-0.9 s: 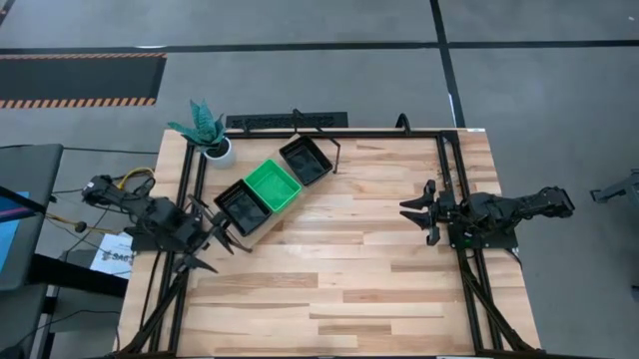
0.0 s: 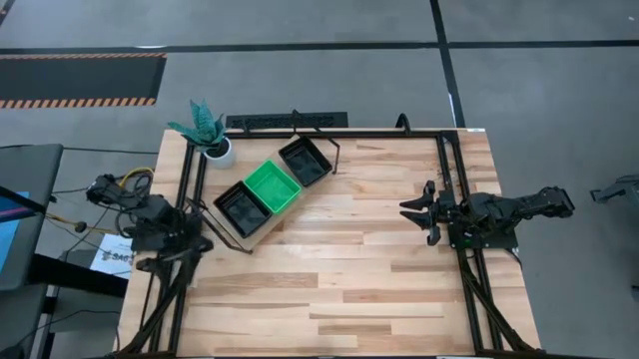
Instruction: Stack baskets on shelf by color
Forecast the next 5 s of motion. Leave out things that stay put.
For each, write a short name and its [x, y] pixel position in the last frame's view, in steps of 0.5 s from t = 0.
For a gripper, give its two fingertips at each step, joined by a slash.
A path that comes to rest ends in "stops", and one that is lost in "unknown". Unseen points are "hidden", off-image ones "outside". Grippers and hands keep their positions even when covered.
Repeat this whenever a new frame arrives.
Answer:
robot's left gripper: [191, 285]/[171, 294] [206, 286]/[186, 295] [222, 272]/[204, 284] stops

